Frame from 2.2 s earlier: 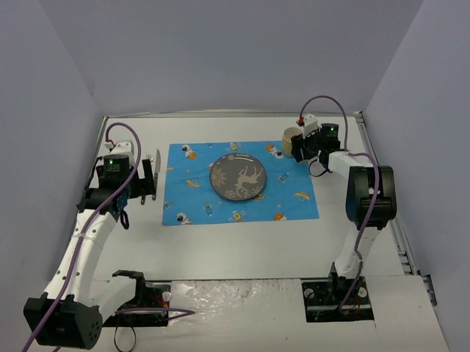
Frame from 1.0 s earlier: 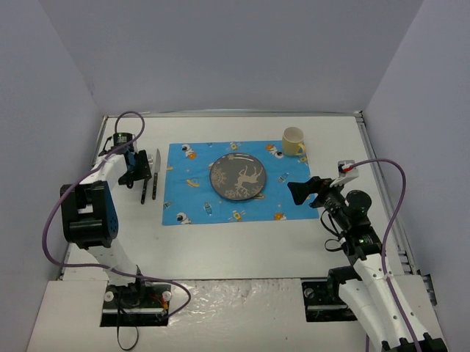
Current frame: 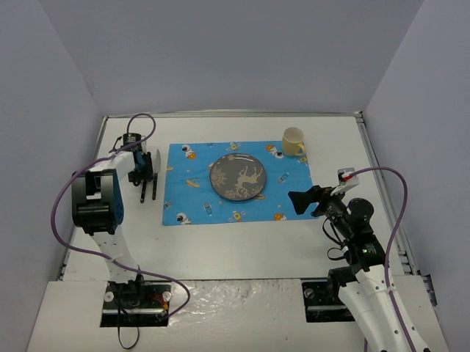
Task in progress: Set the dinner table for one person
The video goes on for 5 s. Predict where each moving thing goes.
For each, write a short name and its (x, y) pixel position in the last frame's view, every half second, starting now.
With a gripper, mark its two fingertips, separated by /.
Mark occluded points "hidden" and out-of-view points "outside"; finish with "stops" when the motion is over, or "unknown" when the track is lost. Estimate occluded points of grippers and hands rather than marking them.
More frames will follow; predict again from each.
black-handled fork: (146, 179) (150, 178) (187, 174) (191, 183) stops
black-handled knife: (156, 174) (156, 174) (156, 174) (156, 174) (156, 174) (156, 174) (156, 174) (156, 174) (165, 170) (175, 166) (213, 172)
robot's left gripper: (142, 181)/(149, 180) (145, 181)/(146, 181) (187, 174)/(188, 174) (192, 188)/(193, 188) (193, 186)/(194, 186) (189, 187)/(196, 186) (152, 167)/(168, 163) (150, 183)/(163, 180) (154, 181)/(159, 180) (159, 178)/(160, 178) (232, 167)/(233, 167)
robot's right gripper: (290, 193)/(310, 190) (290, 195)/(310, 191) (290, 197)/(310, 194) (291, 199)/(311, 196) (291, 200)/(311, 197) (291, 200)/(311, 197) (291, 200)/(312, 197) (298, 197)/(320, 191) (301, 200)/(324, 195) (307, 198)/(331, 193) (314, 195)/(340, 191)

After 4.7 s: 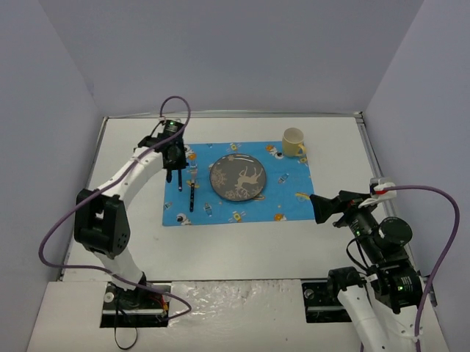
black-handled knife: (179, 164) (242, 180) (280, 189) (282, 187) (281, 182) (280, 179) stops
robot's left gripper: (181, 168)/(182, 167) (256, 174)/(257, 174) (281, 193)/(282, 193) (285, 189)/(286, 189) (282, 186)/(283, 186) (283, 183)/(283, 183) (283, 181)/(284, 181) (280, 182)/(286, 182) (260, 160)/(273, 160) (126, 174)/(158, 170) (86, 216)/(119, 208)
robot's right gripper: (312, 195)/(337, 191) (314, 196)/(341, 192) (317, 201)/(343, 197) (317, 205)/(344, 201) (318, 207)/(344, 202) (318, 207)/(344, 202) (317, 207)/(344, 203) (318, 207)/(344, 203) (329, 203)/(358, 199) (351, 191)/(383, 195) (351, 192)/(384, 197)

